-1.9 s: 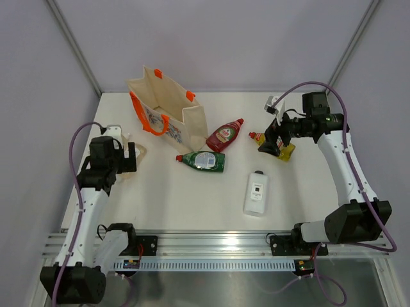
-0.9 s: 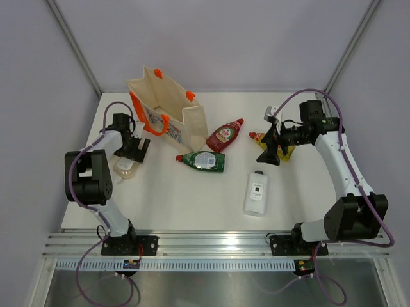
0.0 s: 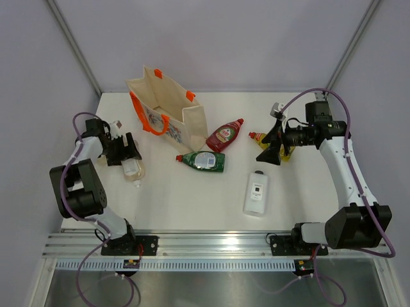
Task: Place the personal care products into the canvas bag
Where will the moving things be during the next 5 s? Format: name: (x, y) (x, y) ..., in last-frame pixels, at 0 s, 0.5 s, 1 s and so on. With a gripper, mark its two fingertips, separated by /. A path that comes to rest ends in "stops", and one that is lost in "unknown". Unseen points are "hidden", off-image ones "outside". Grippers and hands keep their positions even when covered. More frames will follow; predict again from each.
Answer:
clear amber soap bottle: (132, 163) (145, 158) (151, 154) (160, 155) (162, 156) (162, 157) (160, 166) (163, 171) (165, 159) (152, 103) (158, 91)
robot's left gripper: (126, 163)/(141, 158) (140, 165)/(148, 154) (145, 157)/(149, 147) (150, 164)/(155, 155) (148, 165)/(160, 153) (151, 158)/(168, 148) (152, 163)/(165, 157) (164, 176)/(173, 166) (168, 156)/(170, 148) (151, 89)/(152, 79) (156, 97)/(165, 83)
robot's right gripper: (257, 158)/(262, 142) (255, 158)/(260, 142) (255, 158)/(260, 143) (237, 180)/(236, 162) (210, 179)/(216, 162) (213, 178)/(223, 162) (212, 177)/(223, 162) (214, 180)/(221, 166) (218, 181)/(220, 168) (222, 173)/(225, 160) (223, 173)/(226, 158)

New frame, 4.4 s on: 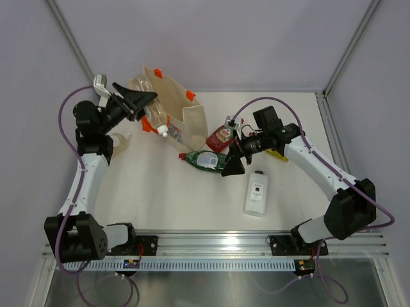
clear amber soap bottle: (151, 105) (158, 92) hidden hidden hidden hidden hidden hidden hidden hidden hidden
green dish soap bottle: (205, 161) (205, 161) (205, 161) (205, 162) (202, 164) (198, 168) (203, 177) (204, 177) (185, 140) (178, 103) (169, 98)
robot's left gripper: (154, 101)/(155, 92) (154, 92)/(162, 78) (153, 91)/(166, 77) (130, 101)/(150, 92) (124, 159)/(143, 149) (126, 161)/(144, 150) (128, 165)/(146, 155) (133, 172)/(150, 161) (132, 170)/(148, 159) (131, 170)/(147, 158) (119, 170)/(139, 157)
robot's right gripper: (222, 174)/(225, 161) (223, 172)/(226, 159) (226, 176)/(227, 160) (217, 175)/(217, 156) (206, 170)/(207, 152) (201, 182)/(200, 163) (202, 185)/(203, 179) (205, 192)/(205, 189) (179, 133)/(179, 128) (176, 69)/(182, 67) (163, 104)/(171, 95)

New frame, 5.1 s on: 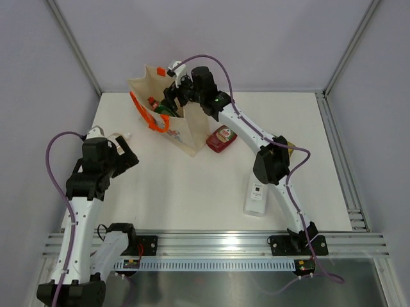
clear amber soap bottle: (111, 146) (111, 146) (111, 146) (111, 146) (114, 148) (126, 161) (130, 164) (147, 166) (149, 154) (143, 122) (154, 73)
robot's left gripper: (113, 168)/(135, 156) (108, 162)/(124, 145) (97, 153)/(120, 156) (96, 140)/(114, 149) (108, 147)/(124, 153) (124, 170)/(143, 171) (128, 170)/(140, 169) (147, 171)/(156, 163) (152, 160)/(157, 151) (149, 122)/(151, 111) (155, 79)/(163, 67)
robot's right gripper: (162, 103)/(172, 89) (173, 95)/(183, 76) (223, 149)/(219, 128) (234, 156)/(231, 138) (234, 152)/(232, 133) (239, 158)/(236, 138) (239, 158)/(236, 139) (239, 159)/(237, 141) (238, 157)/(237, 139) (237, 154)/(237, 137) (237, 152)/(241, 136)

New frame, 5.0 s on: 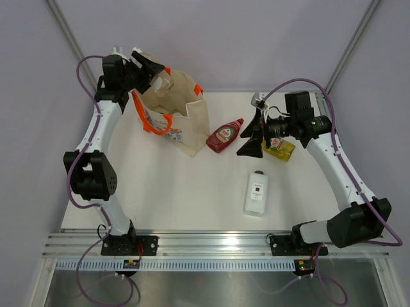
yellow dish soap bottle: (274, 145) (274, 145) (274, 144) (276, 142) (282, 145) (277, 143) (241, 115) (192, 65) (176, 76) (170, 100) (164, 109)
robot's left gripper: (155, 79)/(163, 67) (161, 87)/(178, 78) (135, 88)/(158, 86) (128, 145)/(151, 141) (126, 148)/(148, 143) (137, 148)/(157, 145) (137, 148)/(157, 144) (137, 149)/(155, 144) (136, 155)/(154, 150) (160, 159)/(178, 159) (199, 138)/(218, 147)
robot's right gripper: (237, 152)/(241, 136) (244, 143)/(255, 127) (263, 151)/(275, 137) (267, 146)/(277, 133) (272, 146)/(277, 143) (268, 140)/(271, 142) (226, 109)/(229, 112) (181, 55)/(185, 59) (169, 77)/(175, 75) (163, 77)/(177, 62) (248, 83)/(260, 76)

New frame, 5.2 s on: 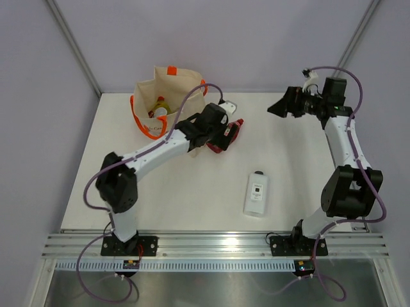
red dish soap bottle: (224, 136) (225, 136) (230, 141) (239, 158) (245, 154) (241, 122) (190, 79) (165, 87) (177, 109) stops
robot's left gripper: (210, 131)/(228, 141) (214, 135)/(229, 146) (220, 141)/(226, 145) (238, 168)/(244, 170) (242, 171)/(248, 169) (250, 134)/(253, 131) (192, 86)/(194, 80) (167, 93)/(173, 87) (160, 96)/(177, 89) (145, 104)/(168, 105) (128, 122)/(153, 121)
robot's right gripper: (267, 109)/(280, 108) (274, 135)/(286, 134) (273, 134)/(284, 134) (271, 137)/(280, 137) (270, 142)/(278, 140) (271, 143)/(279, 140) (271, 142)/(279, 139) (271, 143)/(279, 139) (252, 162)/(262, 155) (256, 177)/(273, 173) (245, 183)/(265, 186)

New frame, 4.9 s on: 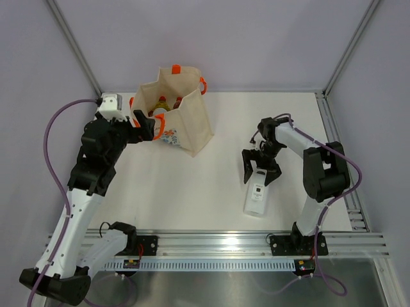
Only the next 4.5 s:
white bottle with black cap: (257, 194) (257, 194) (256, 187) (252, 168) (240, 128) (222, 75) (177, 72) (180, 91) (174, 99) (167, 101)
robot's left gripper: (129, 120)/(153, 119) (130, 130)/(154, 127) (132, 136)/(155, 132) (134, 139)/(156, 134) (135, 138)/(156, 134) (135, 138)/(157, 133) (131, 136)/(153, 131) (129, 137)/(152, 132) (133, 139)/(156, 136) (132, 144)/(155, 143)
robot's right gripper: (245, 183)/(265, 185) (252, 181)/(274, 181) (248, 188)/(267, 190) (245, 160)/(259, 168) (243, 120)/(248, 132) (231, 66)/(231, 80) (179, 58)/(185, 67) (182, 87)/(194, 84) (176, 77)/(191, 65) (248, 94)/(270, 92)

